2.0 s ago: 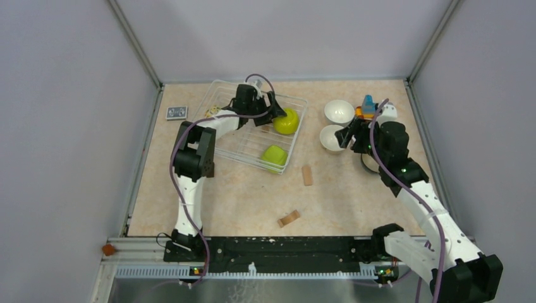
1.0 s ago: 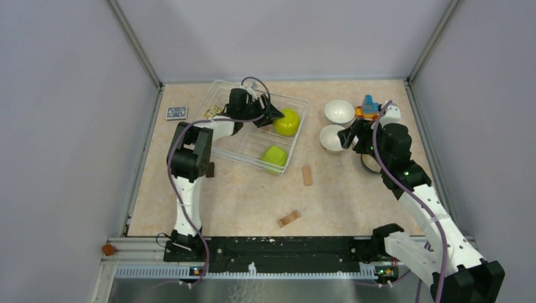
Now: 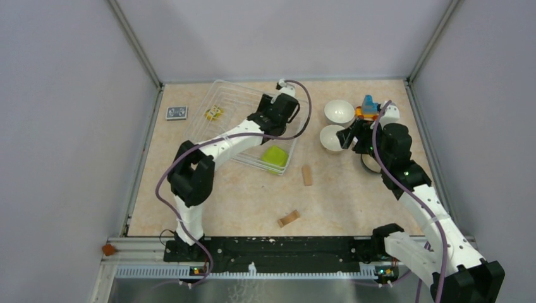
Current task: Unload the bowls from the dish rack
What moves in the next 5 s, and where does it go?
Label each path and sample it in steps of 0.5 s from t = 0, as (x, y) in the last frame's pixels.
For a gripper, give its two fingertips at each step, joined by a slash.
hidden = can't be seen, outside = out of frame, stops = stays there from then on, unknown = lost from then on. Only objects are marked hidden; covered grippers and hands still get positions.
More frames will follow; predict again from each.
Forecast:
round lime-green bowl: (274, 118) (280, 127) (274, 130) (263, 122) (237, 118) (192, 140) (183, 180) (185, 193) (188, 191) stops
robot's left gripper: (260, 114)/(274, 119) (266, 126)/(285, 134) (276, 136)/(280, 137) (276, 133)/(276, 133) (253, 119)/(253, 119) (200, 134)/(200, 134) (194, 171)/(194, 171) (192, 180)/(192, 180) (190, 181)/(196, 175) (188, 164)/(204, 152) (218, 150)/(233, 147)
robot's right gripper: (338, 132)/(355, 134) (338, 133)/(355, 135) (339, 133)/(356, 135) (339, 134)/(356, 136) (338, 134)/(355, 136) (336, 136)/(352, 138) (333, 137)/(348, 139) (332, 138)/(347, 140) (331, 140)/(347, 142) (321, 140)/(336, 142) (297, 135)/(311, 132)

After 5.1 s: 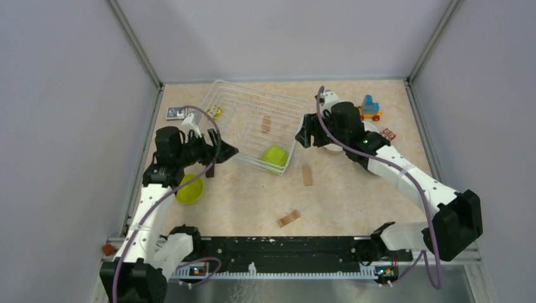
robot's left gripper: (224, 151)/(237, 149) (238, 150)/(250, 151) (238, 142)/(252, 143) (239, 143)/(252, 143) (240, 140)/(254, 141) (248, 137)/(260, 138) (250, 139)/(262, 139) (253, 141)/(264, 141) (262, 146)/(269, 146) stops
robot's right gripper: (296, 137)/(310, 133) (281, 138)/(283, 137) (275, 152)/(276, 151) (279, 129)/(279, 129) (289, 112)/(290, 112) (277, 140)/(277, 139) (269, 146)/(270, 146) (275, 139)/(276, 139) (277, 144)/(277, 144) (276, 139)/(276, 139) (272, 145)/(272, 145)

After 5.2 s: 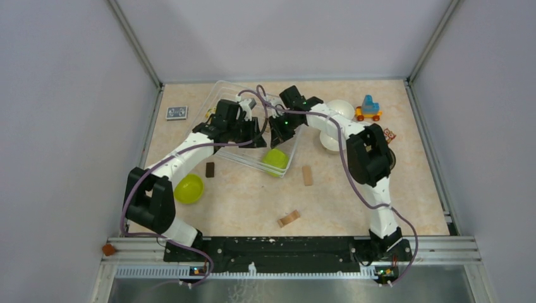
square green and white bowl: (276, 162) (276, 162) (275, 161) (274, 159) (269, 155) (266, 148) (270, 143) (271, 143) (271, 143) (272, 141) (273, 138)
robot's left gripper: (262, 145)/(266, 145) (262, 147)/(269, 147) (263, 145)/(274, 146) (265, 145)/(277, 149) (256, 141)/(264, 144) (250, 134)/(259, 135) (262, 128)/(271, 129) (252, 122)/(264, 123) (256, 136)/(272, 134) (258, 142)/(276, 136) (263, 137)/(278, 127)
robot's right gripper: (271, 147)/(271, 147) (273, 146)/(273, 146) (275, 137)/(285, 132) (297, 117)/(316, 113) (293, 130)/(313, 129) (288, 140)/(307, 139) (289, 126)/(297, 125) (276, 127)/(277, 127) (274, 133)/(275, 133) (275, 130)/(275, 129) (275, 126)/(276, 126)

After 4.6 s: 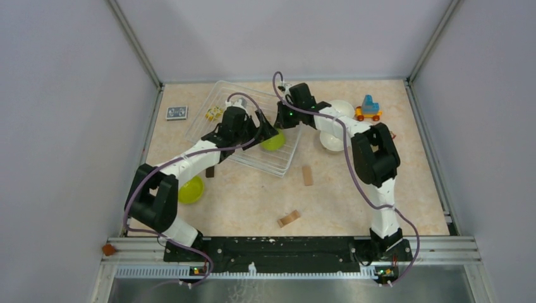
square green and white bowl: (272, 140) (273, 138) (274, 137) (273, 138) (274, 137) (272, 133) (270, 129) (276, 130) (279, 131) (274, 127) (275, 124)
robot's left gripper: (260, 140)/(277, 132) (263, 142)/(278, 130) (264, 143)/(275, 128) (263, 145)/(272, 128) (268, 141)/(273, 130) (266, 136)/(272, 127) (263, 117)/(265, 115) (254, 119)/(262, 116) (258, 131)/(271, 128) (265, 133)/(265, 133) (256, 111)/(256, 111)
robot's right gripper: (275, 127)/(275, 127) (275, 126)/(276, 126) (275, 126)/(276, 126) (275, 126)/(275, 126) (276, 126)/(277, 126) (286, 121)/(287, 121) (294, 115)/(296, 115) (300, 116)/(301, 115) (301, 118)/(302, 117) (303, 118)/(304, 117) (315, 115)/(316, 115)

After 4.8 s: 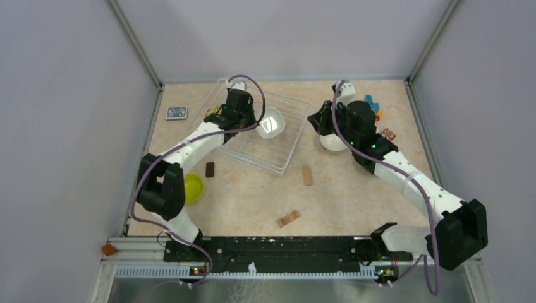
square green and white bowl: (270, 123) (284, 125) (315, 147) (334, 162) (336, 167) stops
robot's left gripper: (256, 123)/(256, 123) (270, 114)/(270, 114) (310, 140)/(310, 140) (326, 153)/(326, 153) (326, 156)/(329, 158) (317, 147)/(326, 154) (264, 127)/(288, 132) (228, 132)/(252, 135) (205, 139)/(229, 140) (191, 138)/(214, 135) (194, 131)/(217, 131)
robot's right gripper: (308, 117)/(310, 116) (335, 118)/(337, 118) (368, 127)/(387, 129) (380, 130)/(403, 137) (376, 134)/(399, 141) (368, 135)/(390, 141) (340, 143)/(362, 143) (356, 134)/(378, 137) (358, 147)/(381, 149) (362, 143)/(383, 146) (362, 141)/(385, 144)

